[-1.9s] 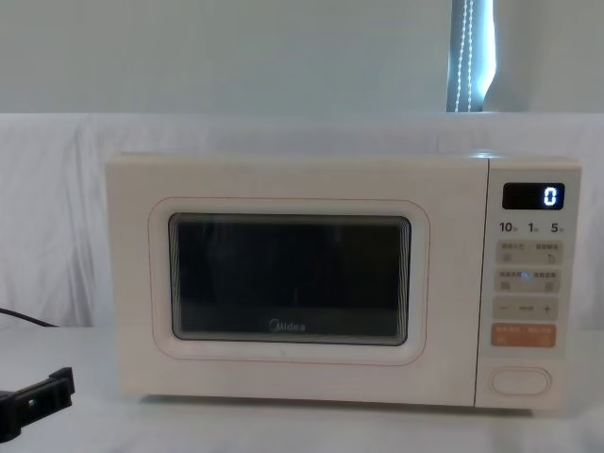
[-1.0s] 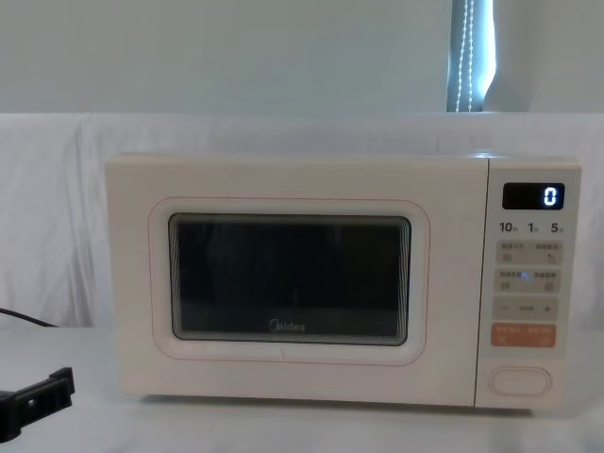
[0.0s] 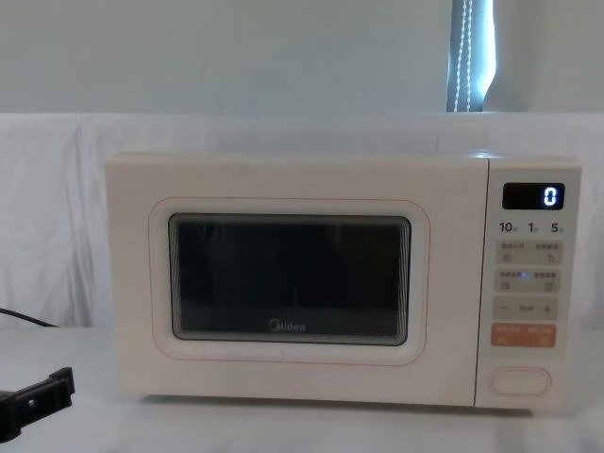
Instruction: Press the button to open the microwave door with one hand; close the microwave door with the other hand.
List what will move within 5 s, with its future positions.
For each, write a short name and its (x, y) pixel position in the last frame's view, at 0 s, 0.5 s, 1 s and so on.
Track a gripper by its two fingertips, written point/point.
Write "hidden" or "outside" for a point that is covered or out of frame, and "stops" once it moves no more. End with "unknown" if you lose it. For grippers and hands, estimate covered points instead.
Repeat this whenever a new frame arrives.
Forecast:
right gripper: outside outside outside outside outside (579, 360)/(588, 357) (545, 379)/(554, 377) (530, 393)/(539, 390) (520, 392)/(528, 389) (519, 386)/(527, 384) (518, 382)/(526, 379)

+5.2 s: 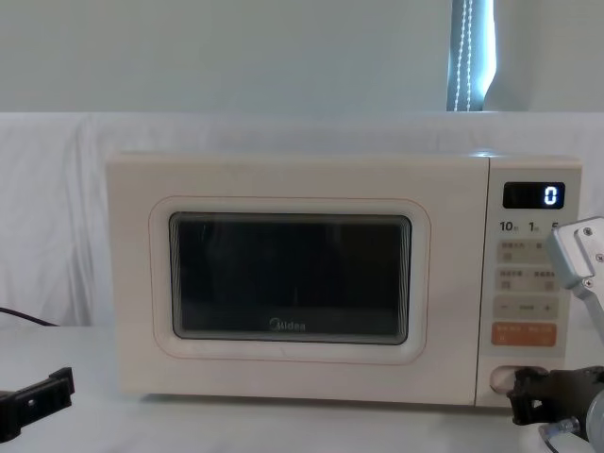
cream microwave door with dark window: (297, 279) (298, 281) (287, 294) (232, 312) (164, 314) (149, 313) stops
right gripper: (517, 380)/(526, 377) (516, 379)/(524, 376) (513, 378)/(521, 375) (515, 378)/(523, 375) (526, 381)/(534, 378) (534, 384)/(543, 381) outside outside outside outside outside

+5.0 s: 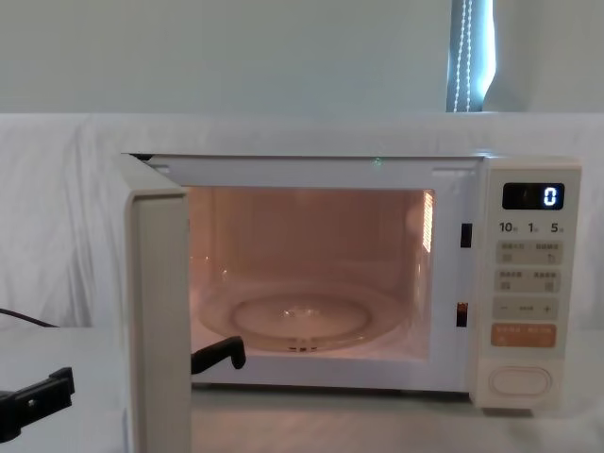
left gripper: (72, 382)/(67, 377) (72, 382)/(67, 377) (72, 382)/(67, 377) (63, 382)/(58, 378) (53, 382)/(47, 378) (30, 384)/(23, 381) (23, 369)/(14, 366) (24, 347)/(14, 344) outside outside (47, 238)/(41, 235)

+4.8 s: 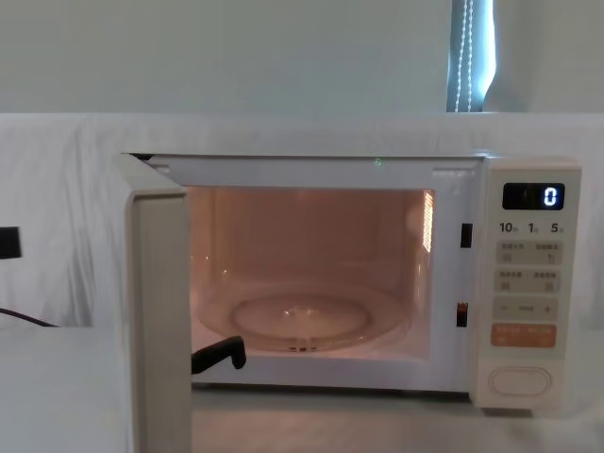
cream microwave door with dark window: (149, 313) (176, 314) (203, 314) (239, 312) (270, 310) (291, 305) (298, 301) (302, 296) (303, 291) (301, 285) (300, 283)
left gripper: (18, 243)/(12, 241) (90, 229)/(84, 226) (161, 214)/(157, 211) (201, 204)/(197, 201) (237, 198)/(232, 196) (255, 205)/(250, 203) (281, 198)/(276, 197) (296, 200)/(291, 198) (301, 199)/(297, 197) stops

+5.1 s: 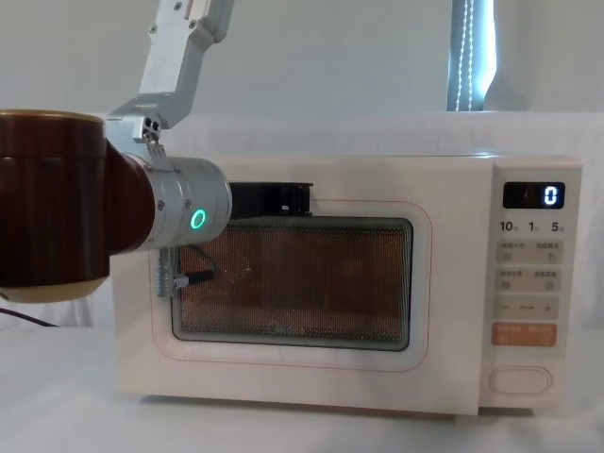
left gripper: (307, 199)/(302, 197) (309, 199)/(304, 197) (309, 200)/(304, 198) (308, 202)/(303, 200) (299, 184)/(293, 182) (270, 166)/(265, 164) (217, 206)/(212, 203) (159, 268)/(154, 265) (111, 319)/(105, 315) (89, 352)/(84, 347) (86, 362)/(81, 358)

